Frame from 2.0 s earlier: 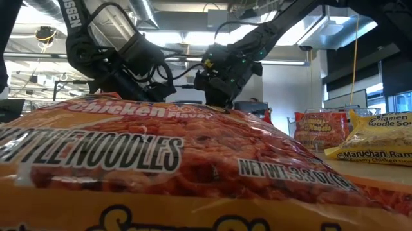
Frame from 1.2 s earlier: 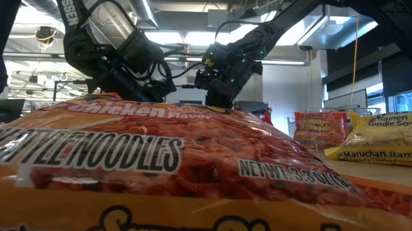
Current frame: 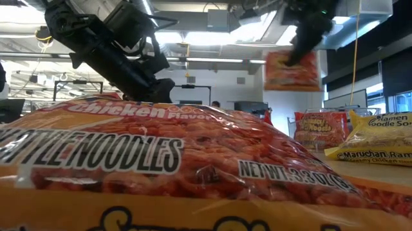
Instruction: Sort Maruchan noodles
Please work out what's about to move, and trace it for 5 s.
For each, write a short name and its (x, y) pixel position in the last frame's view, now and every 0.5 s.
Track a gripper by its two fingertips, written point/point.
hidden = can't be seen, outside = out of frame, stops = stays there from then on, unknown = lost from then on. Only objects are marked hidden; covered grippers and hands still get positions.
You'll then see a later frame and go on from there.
red-orange Saucy Noods packet: (292, 71) (326, 103) (323, 122) (323, 127) (323, 132) (323, 132) (323, 132) hidden hidden hidden hidden
red-orange Saucy Noods packet: (177, 175) (177, 175) (177, 175) (177, 175) (177, 175) (177, 175) (177, 175) (202, 174) (233, 174) (257, 172) (271, 169)
robot's left gripper: (170, 115)/(180, 117) (171, 114)/(180, 116) (171, 114)/(180, 116) (172, 115)/(181, 117) (185, 104)/(189, 105) (155, 89)/(149, 72) (66, 126)/(12, 88) (43, 195)/outside (155, 155)/(149, 131) (152, 145)/(140, 118) (25, 195)/outside
robot's right gripper: (290, 66)/(290, 66) (322, 99)/(322, 99) (321, 122)/(321, 122) (326, 114)/(325, 111) (309, 71)/(308, 75) (295, 48)/(283, 61) (294, 35)/(270, 66) (300, 105)/(271, 136) (306, 106)/(284, 147) (304, 96)/(289, 145) (287, 134)/(280, 181)

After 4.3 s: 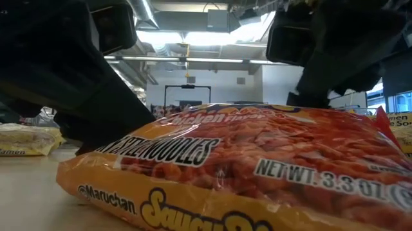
red-orange Saucy Noods packet: (251, 173) (265, 170) (279, 167) (293, 164) (288, 169) (281, 169) (289, 151) (303, 107) (311, 78) (307, 89) (294, 130)
robot's left gripper: (157, 154)/(152, 132) (46, 155)/outside (105, 200)/(66, 154) (124, 195)/(102, 161) (139, 189)/(127, 159) (160, 168)/(157, 140) (160, 121)/(147, 76) (184, 77)/(185, 50) (194, 85)/(198, 68) (208, 98)/(216, 89) (214, 108)/(222, 101)
robot's right gripper: (305, 95)/(287, 143) (298, 125)/(290, 169) (310, 116)/(292, 177) (325, 50)/(304, 145) (251, 114)/(257, 176) (259, 136)/(257, 163) (265, 114)/(265, 114) (290, 69)/(290, 69) (303, 50)/(303, 50) (305, 57)/(305, 57) (299, 71)/(299, 72)

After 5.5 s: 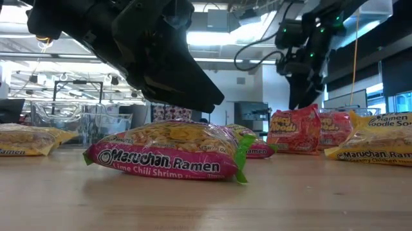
red-orange Saucy Noods packet: (294, 130) (295, 131) (295, 126) (291, 103) (313, 80) (334, 94) (339, 120) (339, 125) (341, 128) stops
robot's left gripper: (214, 110)/(223, 102) (216, 112)/(224, 106) (216, 113)/(224, 107) (217, 112)/(224, 107) (217, 112)/(224, 108) (217, 112)/(224, 108) (218, 113)/(225, 109) (218, 113)/(225, 109) (218, 113)/(225, 109) (219, 113)/(225, 110) (181, 83)/(183, 71)
robot's right gripper: (290, 109)/(298, 113) (287, 123)/(294, 125) (290, 131)/(293, 132) (288, 118)/(289, 118) (312, 71)/(312, 72) (333, 97)/(331, 96) (339, 121)/(337, 120) (341, 122)/(334, 115) (343, 118)/(335, 112) (331, 77)/(329, 78) (295, 29)/(284, 44)

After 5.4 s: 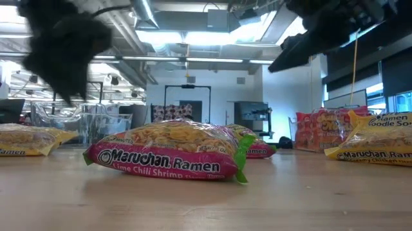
yellow creamy chicken ramen packet: (21, 140) (21, 140) (49, 142) (78, 143) (84, 144) (93, 140) (103, 139) (108, 137) (114, 136) (115, 133) (114, 127)
robot's left gripper: (71, 107)/(83, 104) (14, 121)/(32, 129) (72, 137)/(80, 137) (133, 108)/(137, 101) (73, 127)/(75, 124) (66, 145)/(62, 142) (68, 148)/(65, 145) (81, 143)/(77, 140) (83, 158)/(80, 161) (90, 152)/(88, 154) (88, 148)/(84, 146)
robot's right gripper: (285, 60)/(271, 70) (269, 76)/(256, 82) (269, 77)/(256, 82) (250, 62)/(240, 70) (182, 80)/(186, 88) (124, 118)/(138, 125) (115, 113)/(129, 131) (123, 126)/(140, 143) (116, 124)/(133, 146) (108, 118)/(122, 137) (114, 123)/(118, 127)

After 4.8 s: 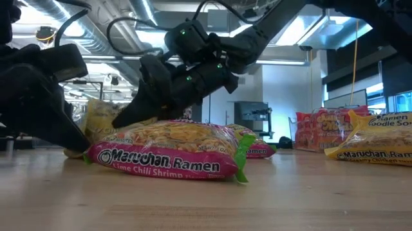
yellow creamy chicken ramen packet: (113, 130) (124, 118) (167, 83) (266, 43) (366, 16) (409, 16) hidden hidden hidden hidden hidden
robot's left gripper: (91, 151)/(88, 152) (80, 128)/(73, 119) (90, 101)/(83, 86) (116, 82)/(112, 63) (142, 65)/(139, 43) (143, 64)/(140, 43) (147, 61)/(145, 42) (152, 61)/(152, 43) (152, 61)/(151, 42) (153, 60)/(151, 41) (162, 55)/(161, 35)
robot's right gripper: (113, 123)/(120, 132) (124, 110)/(127, 115) (163, 72)/(163, 77) (264, 37)/(259, 45) (379, 3)/(369, 16) outside outside outside outside outside outside

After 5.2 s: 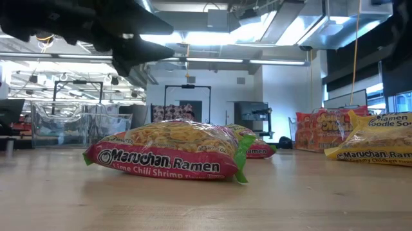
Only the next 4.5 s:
yellow creamy chicken ramen packet: (382, 139) (382, 139) (377, 142) (363, 144) (345, 141) (329, 136) (322, 137) (326, 143) (325, 144) (324, 146)
robot's left gripper: (174, 53)/(173, 32) (180, 60)/(177, 39) (185, 66)/(184, 46) (186, 65)/(184, 46) (186, 65)/(184, 46) (192, 60)/(192, 40) (226, 79)/(237, 59) (259, 115)/(276, 100) (264, 125)/(281, 109) (265, 144)/(284, 132)
robot's right gripper: (392, 63)/(389, 68) (374, 95)/(375, 101) (374, 125)/(373, 129) (354, 139)/(353, 142) (333, 136)/(333, 136) (307, 109)/(307, 109) (296, 106)/(296, 106) (293, 103)/(293, 104) (304, 104)/(298, 109) (313, 122)/(305, 136)

